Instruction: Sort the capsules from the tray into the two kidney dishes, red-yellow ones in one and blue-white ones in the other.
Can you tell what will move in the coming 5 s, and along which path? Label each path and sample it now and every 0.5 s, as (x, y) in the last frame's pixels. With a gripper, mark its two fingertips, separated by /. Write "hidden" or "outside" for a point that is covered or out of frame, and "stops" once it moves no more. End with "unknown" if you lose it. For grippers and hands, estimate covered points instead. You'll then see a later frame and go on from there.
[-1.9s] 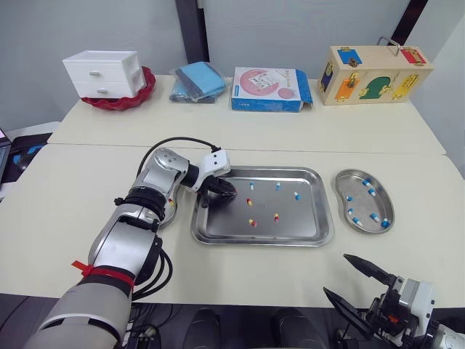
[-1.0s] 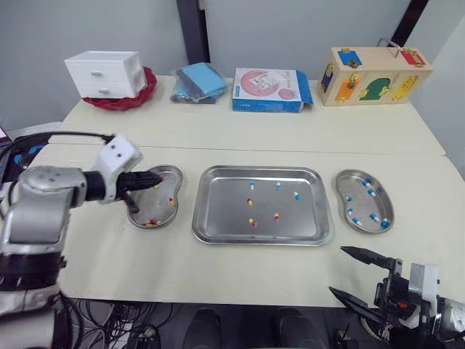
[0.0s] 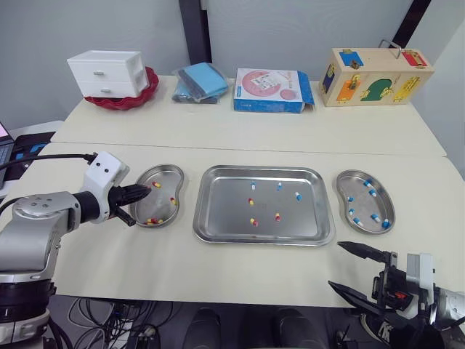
red-yellow capsule: (149, 188) (153, 203) (150, 203) (148, 204) hidden hidden hidden hidden hidden (146, 204) (146, 204)
left gripper: (150, 188)/(152, 190) (143, 181)/(160, 193) (115, 191)/(137, 206) (86, 201)/(114, 219) (108, 199)/(132, 221) (142, 194)/(159, 221) (176, 189)/(186, 220) (207, 195)/(211, 223) (237, 203)/(235, 227) (258, 211)/(253, 231) (258, 218)/(255, 229)
right gripper: (337, 243)/(328, 281) (337, 242)/(327, 280) (366, 238)/(354, 272) (395, 235)/(380, 265) (382, 238)/(368, 269) (358, 242)/(347, 277) (335, 247)/(325, 284) (332, 248)/(319, 284) (333, 248)/(317, 281) stops

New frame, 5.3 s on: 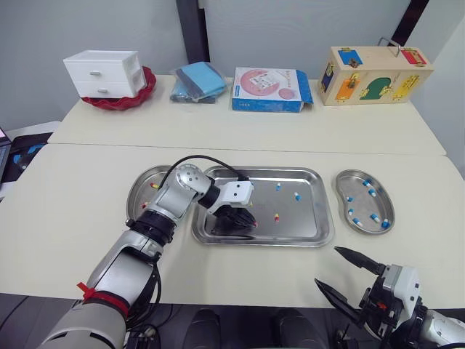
red-yellow capsule: (254, 223) (218, 212) (182, 201) (146, 190) (145, 191) (145, 192) (142, 192) stops
left gripper: (256, 222)/(255, 226) (220, 211)/(220, 215) (184, 199)/(184, 203) (147, 188)/(149, 192) (145, 184)/(155, 196) (142, 180)/(161, 199) (125, 188)/(149, 208) (106, 200)/(131, 218) (60, 227)/(91, 242) (51, 239)/(82, 253) (57, 231)/(88, 246)
right gripper: (334, 247)/(315, 278) (329, 246)/(313, 280) (325, 244)/(312, 281) (320, 243)/(311, 282) (320, 243)/(311, 281) (320, 242)/(311, 281) (339, 243)/(330, 280) (362, 245)/(353, 279) (405, 239)/(392, 265) (414, 236)/(402, 262) (405, 242)/(395, 270)

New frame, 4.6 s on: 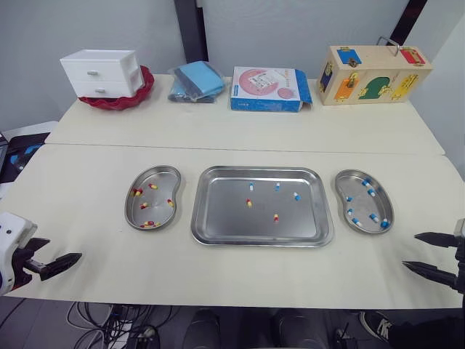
red-yellow capsule: (249, 203) (249, 203) (251, 203) (250, 202) (249, 202) (250, 202) (241, 201) (209, 197) (157, 199) (153, 194) (151, 192)
left gripper: (51, 241)/(82, 254) (59, 229)/(89, 244) (163, 188)/(179, 213) (214, 186)/(225, 212) (246, 188)/(253, 210) (249, 195)/(253, 209) (241, 197)/(244, 205) (210, 194)/(213, 201) (156, 196)/(161, 202) (153, 192)/(158, 198) (150, 187)/(165, 202)
right gripper: (414, 236)/(403, 262) (403, 244)/(393, 273) (344, 249)/(335, 289) (341, 249)/(326, 284) (340, 248)/(320, 280) (340, 247)/(320, 278) (335, 250)/(317, 285) (326, 255)/(314, 297) (317, 248)/(311, 293) (317, 247)/(311, 291) (318, 244)/(311, 286)

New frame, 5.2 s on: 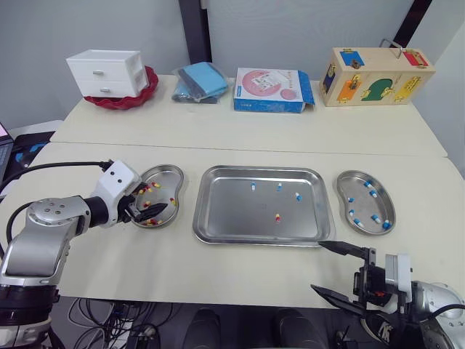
red-yellow capsule: (149, 190) (155, 198) (155, 199) (156, 200) (154, 201) (154, 201) (154, 200) (152, 201) stops
left gripper: (147, 184)/(168, 204) (147, 183)/(169, 205) (114, 200)/(139, 220) (82, 217)/(108, 236) (84, 223)/(109, 244) (134, 235)/(157, 262) (159, 242)/(183, 272) (157, 242)/(185, 271) (155, 241)/(186, 269) (167, 240)/(195, 272) (187, 238)/(209, 278)
right gripper: (318, 243)/(310, 285) (318, 241)/(310, 282) (360, 239)/(350, 274) (403, 238)/(391, 265) (409, 231)/(399, 257) (335, 205)/(324, 232) (282, 189)/(271, 211) (267, 187)/(261, 203) (253, 184)/(250, 194) (276, 186)/(275, 193) (325, 191)/(323, 196)

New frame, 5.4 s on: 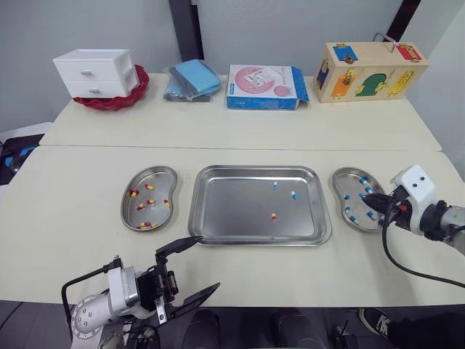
blue-white capsule: (363, 196) (363, 196) (365, 196) (360, 197) (352, 200) stops
left gripper: (203, 237)/(220, 283) (203, 234)/(221, 278) (201, 232)/(221, 274) (201, 230)/(221, 272) (174, 230)/(196, 267) (108, 228)/(135, 252) (64, 228)/(94, 245) (59, 229)/(88, 247) (90, 211)/(114, 233) (185, 182)/(196, 214) (241, 187)/(247, 219)
right gripper: (364, 195)/(362, 199) (365, 195)/(362, 199) (366, 195)/(364, 199) (372, 192)/(361, 200) (382, 198)/(362, 216) (392, 222)/(378, 248) (398, 240)/(389, 270) (395, 246)/(386, 278) (379, 254)/(370, 288) (365, 238)/(347, 272) (361, 238)/(340, 269)

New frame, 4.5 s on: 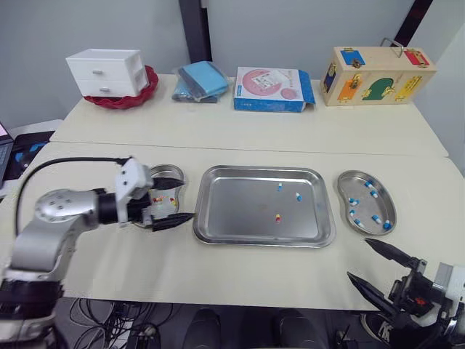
red-yellow capsule: (278, 218) (277, 218) (277, 217) (277, 217) (277, 217) (276, 217) (243, 195) (191, 187) (157, 187) (156, 191) (154, 196)
left gripper: (185, 182)/(196, 214) (241, 187)/(247, 219) (275, 196)/(276, 227) (278, 201)/(278, 230) (280, 209)/(280, 224) (279, 213)/(280, 222) (245, 190)/(247, 198) (190, 183)/(194, 189) (155, 182)/(163, 188) (153, 179)/(170, 191) (148, 179)/(173, 195)
right gripper: (365, 238)/(347, 272) (361, 238)/(340, 269) (359, 240)/(336, 269) (358, 241)/(335, 269) (358, 241)/(333, 267) (355, 241)/(331, 269) (337, 244)/(321, 283) (327, 240)/(317, 281) (324, 236)/(316, 276) (325, 237)/(316, 277) (328, 240)/(319, 278)

